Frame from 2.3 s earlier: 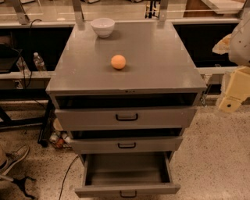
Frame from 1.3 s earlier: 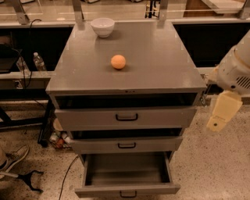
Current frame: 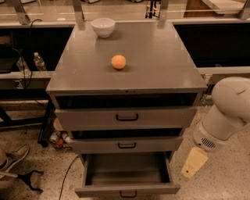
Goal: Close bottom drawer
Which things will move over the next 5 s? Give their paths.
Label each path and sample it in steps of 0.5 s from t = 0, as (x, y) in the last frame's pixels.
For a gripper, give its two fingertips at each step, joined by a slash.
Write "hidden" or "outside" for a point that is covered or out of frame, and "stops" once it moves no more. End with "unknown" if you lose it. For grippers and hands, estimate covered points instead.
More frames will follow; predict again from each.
robot gripper with yellow fingers: (185, 179)/(182, 173) (175, 192)/(172, 188) (169, 198)/(167, 196) (164, 198)/(162, 198) (162, 198)/(160, 198) (159, 198)/(157, 198) (159, 198)/(157, 198) (159, 198)/(158, 198) (160, 198)/(158, 198) (159, 198)/(157, 198) (157, 198)/(155, 198)

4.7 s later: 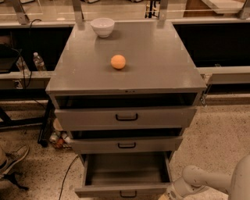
grey drawer with black handle: (127, 176) (127, 175) (127, 174) (127, 172) (127, 170) (127, 169) (127, 167) (127, 165) (127, 162) stops
robot gripper with yellow fingers: (159, 198)/(157, 198) (157, 198)/(155, 198) (155, 198)/(153, 194) (153, 195)/(151, 190) (151, 191)/(149, 186) (150, 187)/(147, 183) (150, 184)/(148, 179) (152, 179)/(149, 174) (151, 175)/(149, 170) (150, 171)/(148, 166) (149, 169)/(147, 165)

